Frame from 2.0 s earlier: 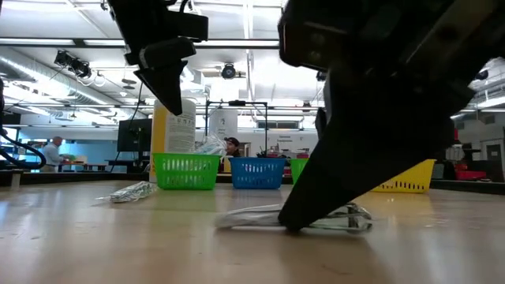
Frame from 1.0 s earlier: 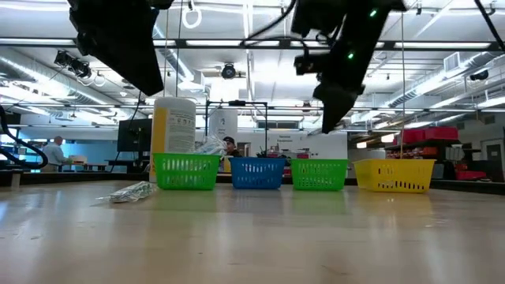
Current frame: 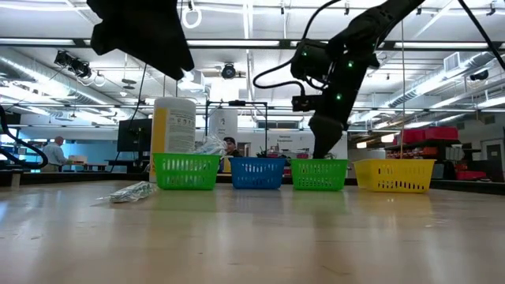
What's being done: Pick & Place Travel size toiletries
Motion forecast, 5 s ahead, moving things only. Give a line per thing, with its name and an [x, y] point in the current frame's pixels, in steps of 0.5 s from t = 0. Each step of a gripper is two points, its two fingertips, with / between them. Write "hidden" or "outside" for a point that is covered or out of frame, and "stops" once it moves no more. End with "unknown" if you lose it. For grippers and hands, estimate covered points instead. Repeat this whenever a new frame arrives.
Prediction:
small white tube: hidden hidden hidden hidden hidden hidden hidden [386, 130] [271, 98] [254, 127] hidden
robot's left gripper: [181, 77]/[191, 68] [184, 76]/[194, 67] [173, 84]/[184, 74] [173, 84]/[182, 74] [175, 83]/[181, 75] [175, 82]/[181, 75] [175, 82]/[181, 75] [176, 82]/[182, 74] [188, 73]/[193, 65] [196, 67]/[199, 58] [198, 65]/[198, 58]
robot's right gripper: [317, 163]/[318, 161] [314, 164]/[316, 160] [308, 135]/[310, 137] [433, 134]/[402, 142] outside outside outside [347, 112]/[336, 111] [268, 103]/[271, 102] [251, 133]/[253, 133] [255, 146]/[261, 146]

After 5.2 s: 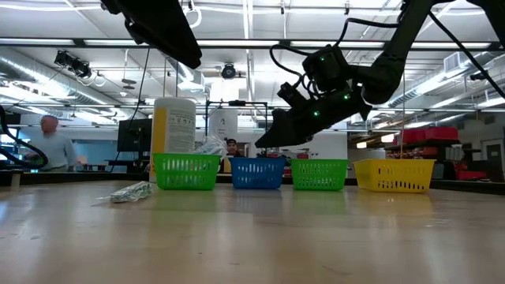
clear plastic-wrapped toiletry packet: [130, 192] [130, 192] [130, 192] [130, 192] [129, 192] [124, 192] [163, 171] [253, 125] [294, 123] [309, 153] hidden
robot's left gripper: [197, 65]/[198, 58] [187, 72]/[188, 64] [146, 140]/[157, 136] [146, 171]/[162, 166] [138, 189]/[160, 185] [133, 197]/[152, 195] [168, 184]/[174, 183] [273, 107]/[278, 104] [299, 112]/[304, 109] [311, 146]/[317, 144] [287, 111]/[297, 106]
robot's right gripper: [256, 146]/[263, 146] [253, 117]/[258, 120] [278, 128]/[275, 124] [271, 119]/[269, 115] [272, 120]/[269, 115] [271, 118]/[268, 114] [282, 119]/[279, 112] [377, 146]/[372, 140] [365, 154]/[364, 150] [367, 155]/[368, 154] [369, 156]/[368, 154]

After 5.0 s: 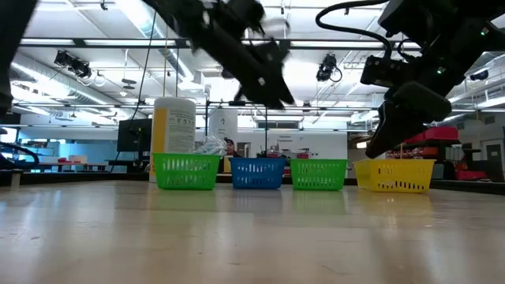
robot's left gripper: [287, 111]/[297, 106] [196, 45]/[198, 42] [151, 44]/[149, 36] [142, 50]/[138, 43] stops
robot's right gripper: [369, 156]/[368, 154] [354, 84]/[346, 97] outside/[392, 10] [449, 27]/[421, 41] [442, 52]/[417, 65] [436, 53]/[414, 69] stops

